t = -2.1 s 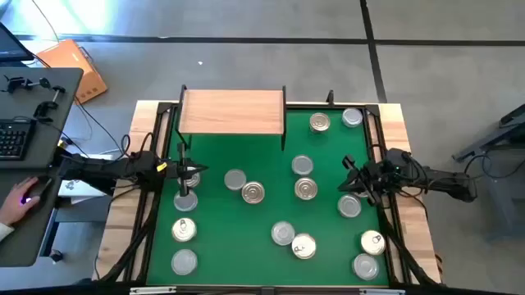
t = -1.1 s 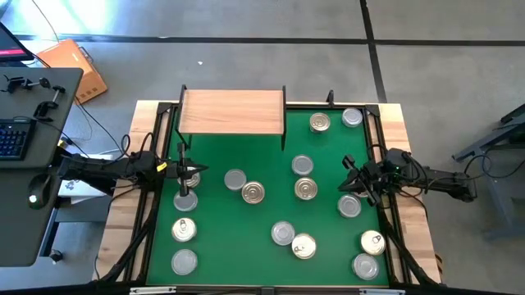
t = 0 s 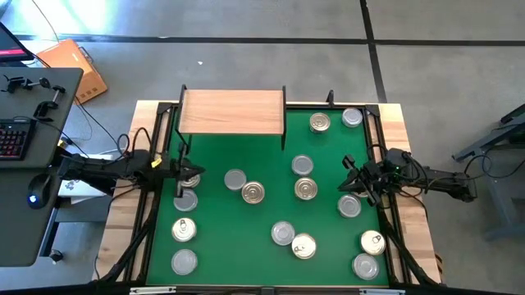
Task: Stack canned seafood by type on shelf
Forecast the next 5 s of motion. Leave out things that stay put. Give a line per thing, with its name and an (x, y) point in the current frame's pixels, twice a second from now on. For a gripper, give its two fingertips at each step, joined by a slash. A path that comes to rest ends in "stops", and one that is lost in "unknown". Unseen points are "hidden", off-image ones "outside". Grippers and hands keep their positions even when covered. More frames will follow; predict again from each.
silver seafood can: (235, 179) (235, 179) (235, 179) (235, 184) (234, 189) (231, 186) (228, 178) (225, 169) (228, 168) (233, 167) (238, 166)
robot's left gripper: (206, 170)/(206, 170) (210, 164)/(210, 164) (230, 166)/(230, 166) (234, 172)/(234, 172) (232, 178)/(232, 178) (230, 180)/(230, 180) (225, 180)/(225, 180) (229, 189)/(229, 189) (231, 169)/(231, 177) (232, 154)/(235, 171) (239, 160)/(240, 171)

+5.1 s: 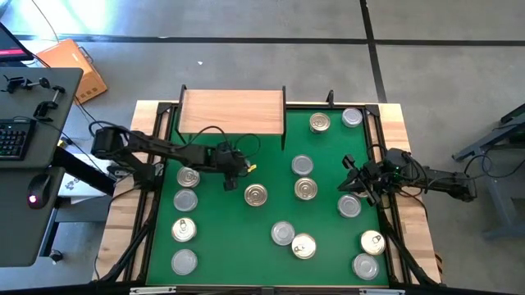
silver seafood can: (240, 166) (238, 151) (227, 117) (227, 111) (220, 108) (213, 106) (209, 103) (205, 101) (201, 98) (196, 97) (194, 97)
robot's left gripper: (239, 162)/(240, 169) (235, 147)/(238, 153) (223, 113)/(226, 116) (224, 111)/(227, 113) (216, 113)/(222, 115) (205, 106)/(213, 109) (195, 96)/(204, 104) (211, 104)/(214, 108) (194, 93)/(195, 93) (192, 83)/(193, 84) (215, 98)/(216, 99)

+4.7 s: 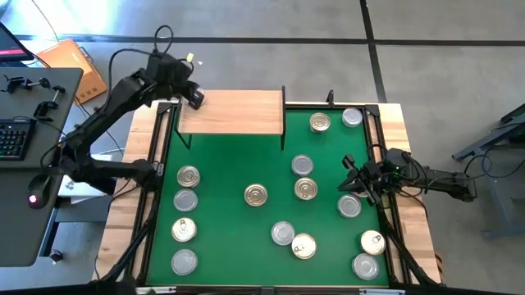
robot's left gripper: (197, 85)/(199, 86) (227, 118)/(227, 119) (239, 134)/(239, 134) (242, 121)/(242, 121) (244, 141)/(244, 141) (242, 162)/(242, 162) (233, 181)/(233, 181) (235, 189)/(235, 189) (241, 182)/(241, 182) (249, 179)/(249, 179) (249, 176)/(249, 176)
robot's right gripper: (338, 189)/(338, 188) (338, 189)/(338, 188) (332, 173)/(332, 171) (334, 156)/(334, 155) (329, 154)/(329, 153) (321, 165)/(321, 164) (307, 180)/(307, 179) (277, 195)/(277, 193) (262, 191)/(263, 190) (259, 187)/(259, 187) (262, 192)/(262, 192)

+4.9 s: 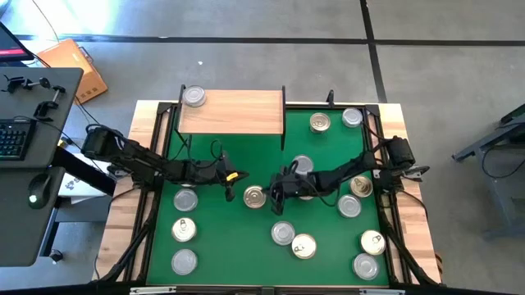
gold-lidded seafood can: (254, 197) (254, 197) (254, 197) (254, 197) (255, 193) (257, 185) (259, 179) (258, 182) (252, 161) (251, 130) (259, 117)
robot's left gripper: (249, 175)/(249, 175) (250, 180)/(250, 180) (248, 186)/(248, 186) (251, 187)/(251, 187) (255, 183)/(255, 183) (250, 183)/(250, 183) (250, 176)/(250, 176) (250, 176)/(250, 176) (236, 173)/(236, 173) (232, 177)/(232, 177) (231, 173)/(231, 173)
robot's right gripper: (261, 192)/(261, 192) (256, 192)/(256, 192) (255, 186)/(255, 186) (256, 187)/(256, 187) (262, 187)/(262, 187) (264, 204)/(264, 202) (269, 179)/(266, 163) (262, 186)/(253, 172) (256, 197)/(252, 189) (250, 130)/(250, 120) (259, 115)/(260, 106)

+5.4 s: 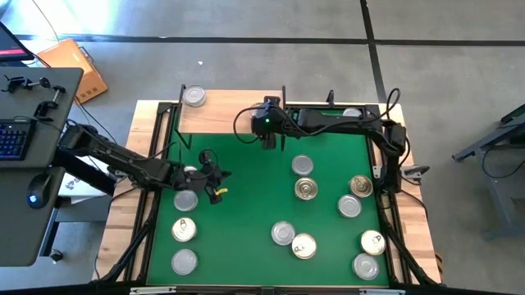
gold-lidded seafood can: (262, 117) (261, 115) (260, 115) (260, 114) (265, 107) (271, 100) stops
silver seafood can: (283, 233) (283, 233) (283, 233) (283, 233) (283, 233) (283, 233) (283, 233) (283, 233) (281, 232) (271, 230) (256, 222)
robot's left gripper: (231, 174)/(231, 174) (230, 171)/(230, 171) (226, 166)/(226, 166) (226, 166)/(226, 166) (226, 166)/(226, 166) (226, 166)/(226, 166) (221, 165)/(221, 165) (222, 186)/(222, 186) (235, 200)/(235, 200) stops
robot's right gripper: (257, 129)/(258, 113) (253, 123)/(255, 111) (264, 106)/(264, 105) (259, 110)/(259, 110) (265, 105)/(265, 105) (270, 96)/(270, 96) (260, 130)/(260, 130) (280, 220)/(280, 220) (271, 221)/(271, 221) (281, 226)/(281, 226) (254, 214)/(254, 214)

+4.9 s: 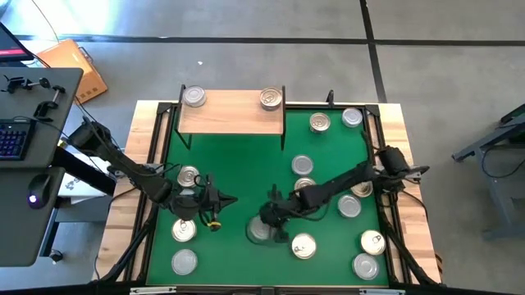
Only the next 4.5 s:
silver seafood can: (262, 228) (244, 209) (244, 206) (247, 199) (250, 196) (249, 199) (248, 201) (250, 200) (252, 198) (254, 197)
robot's left gripper: (238, 200)/(238, 200) (234, 190)/(234, 190) (244, 197)/(244, 197) (242, 195)/(242, 195) (243, 192)/(243, 192) (250, 186)/(250, 186) (233, 184)/(233, 184) (227, 195)/(227, 195) (235, 198)/(235, 211) (244, 193)/(245, 207)
robot's right gripper: (265, 221)/(265, 221) (255, 205)/(255, 205) (258, 222)/(258, 222) (258, 226)/(258, 226) (270, 198)/(268, 187) (256, 200)/(248, 185) (251, 206)/(250, 200) (248, 207)/(247, 201) (253, 202)/(252, 196) (253, 201)/(252, 194)

